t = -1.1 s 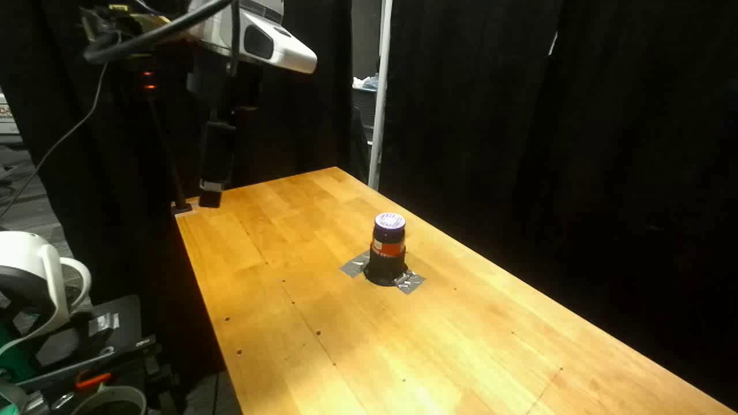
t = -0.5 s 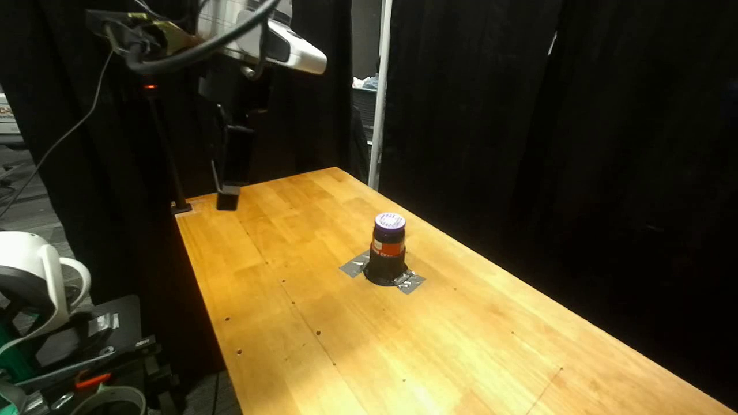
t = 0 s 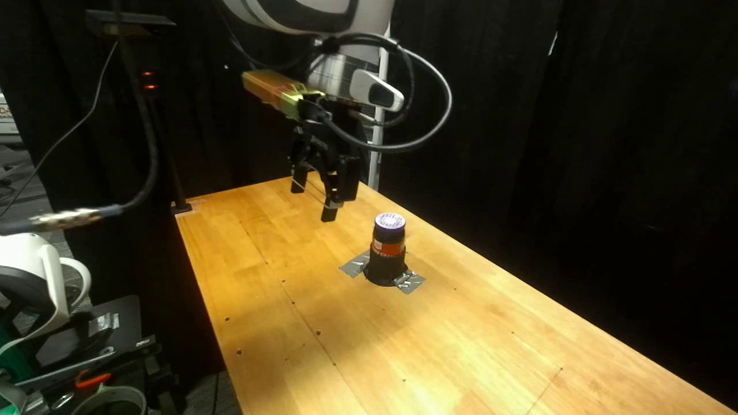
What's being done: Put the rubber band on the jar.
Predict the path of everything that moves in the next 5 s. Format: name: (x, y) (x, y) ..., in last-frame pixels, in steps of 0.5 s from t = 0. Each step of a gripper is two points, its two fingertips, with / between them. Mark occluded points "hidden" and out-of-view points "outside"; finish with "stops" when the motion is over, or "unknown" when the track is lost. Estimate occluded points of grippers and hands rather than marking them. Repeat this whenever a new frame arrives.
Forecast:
thin rubber band: (312, 195) (361, 201) (392, 205) (401, 218) (393, 228) (389, 229) (382, 237) (382, 241) (384, 240) stops
gripper: (327, 220)/(298, 194) (372, 223)/(343, 201) (405, 223)/(376, 205) (416, 237)/(386, 219) (407, 247)/(376, 227) (402, 251)/(370, 230) (394, 258)/(362, 238) (390, 252)/(370, 241) (377, 254)/(373, 252) (380, 248)/(375, 246) (361, 253)/(356, 252)

